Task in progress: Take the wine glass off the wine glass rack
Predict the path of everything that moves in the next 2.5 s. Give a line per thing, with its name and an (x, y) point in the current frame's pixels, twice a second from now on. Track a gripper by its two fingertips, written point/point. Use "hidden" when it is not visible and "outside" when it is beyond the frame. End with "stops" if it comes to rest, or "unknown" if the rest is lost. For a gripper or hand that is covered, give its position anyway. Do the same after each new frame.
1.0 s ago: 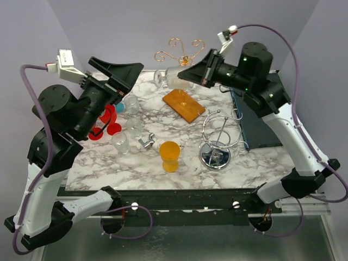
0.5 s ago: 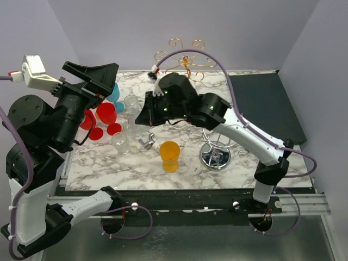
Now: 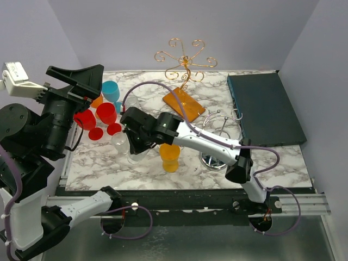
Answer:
clear wine glass: (138, 152) (141, 164) stops
robot's left gripper: (87, 79)/(102, 65) (77, 80)/(91, 65) (78, 80)/(92, 65) (79, 80)/(94, 65) (88, 78)/(104, 64) (109, 70)/(126, 58)
robot's right gripper: (133, 151)/(133, 151) (137, 165)/(137, 165) (136, 168)/(137, 167) (131, 169)/(137, 165) (120, 159)/(136, 148) (144, 94)/(165, 89)

